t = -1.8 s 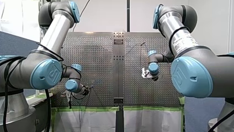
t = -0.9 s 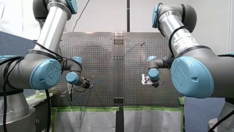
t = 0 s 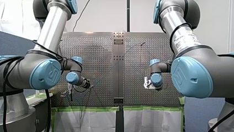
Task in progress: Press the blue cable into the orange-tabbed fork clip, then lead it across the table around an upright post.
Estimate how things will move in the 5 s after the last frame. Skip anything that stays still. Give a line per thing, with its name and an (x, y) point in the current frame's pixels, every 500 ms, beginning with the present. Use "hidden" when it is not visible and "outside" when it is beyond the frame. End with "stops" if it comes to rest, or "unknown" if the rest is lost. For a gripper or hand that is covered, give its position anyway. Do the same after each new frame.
blue cable: (113, 67) (114, 66) (115, 65) (117, 63) (118, 62) (119, 62) (120, 61) stops
robot's left gripper: (88, 85) (89, 85) (92, 84) (97, 75) (100, 72) (102, 68) (104, 66) (105, 65) (105, 65) (106, 60) (113, 57)
robot's right gripper: (159, 87) (161, 92) (161, 91) (162, 98) (164, 105) (165, 106) (166, 108) (167, 108) (167, 112) (168, 115) (167, 117)

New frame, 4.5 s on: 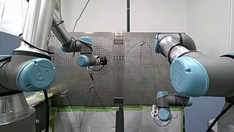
robot's left gripper: (106, 60) (113, 57) (122, 52) (123, 46) (127, 42) (130, 37) (133, 39) (132, 43) (130, 49) (126, 49) (125, 49)
robot's right gripper: (168, 115) (167, 117) (167, 118) (166, 118) (165, 118) (165, 117) (165, 117) (164, 116) (163, 116) (164, 120) (165, 125)

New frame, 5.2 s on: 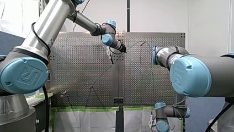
blue cable: (122, 58) (116, 84) (110, 110) (107, 128) (107, 128) (113, 120) (112, 121) stops
robot's left gripper: (125, 50) (124, 50) (123, 50) (123, 50) (123, 50) (123, 50) (125, 50) (134, 40) (137, 37) (137, 37) (132, 41)
robot's right gripper: (165, 126) (168, 129) (168, 116) (167, 102) (164, 88) (164, 79) (165, 79) (167, 81) stops

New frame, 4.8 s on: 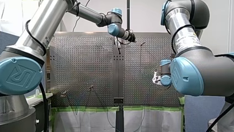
blue cable: (110, 122) (110, 121) (110, 122) (110, 122) (111, 122) (112, 117) (113, 111) (114, 110) (115, 108) stops
robot's left gripper: (135, 39) (129, 42) (129, 42) (129, 42) (129, 42) (128, 43) (127, 44) stops
robot's right gripper: (166, 81) (166, 81) (166, 81) (166, 82) (165, 80) (163, 68) (162, 56) (161, 47) (161, 42) (158, 40) (156, 36)

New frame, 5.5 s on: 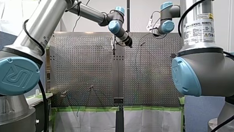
blue cable: (116, 106) (114, 105) (113, 104) (113, 104) (113, 103) (112, 103) (111, 103) (110, 102) stops
robot's left gripper: (131, 44) (133, 42) (136, 38) (135, 40) (132, 41) (133, 41) (130, 41) (131, 33) stops
robot's right gripper: (156, 33) (150, 32) (148, 32) (147, 31) (146, 31) (146, 31) (146, 31) (147, 32) (149, 31) (151, 31) (153, 33)

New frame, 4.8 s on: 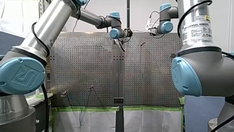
blue cable: (109, 102) (109, 102) (108, 102) (107, 98) (106, 90) (106, 79) (108, 72) (111, 71) (113, 71) (114, 69) (116, 67)
robot's left gripper: (131, 33) (132, 39) (133, 43) (134, 46) (135, 46) (135, 46) (135, 47) (135, 49) (134, 53) stops
robot's right gripper: (153, 32) (154, 36) (156, 40) (157, 48) (156, 58) (157, 70) (156, 81) (156, 85) (157, 90) (157, 96) (158, 100)

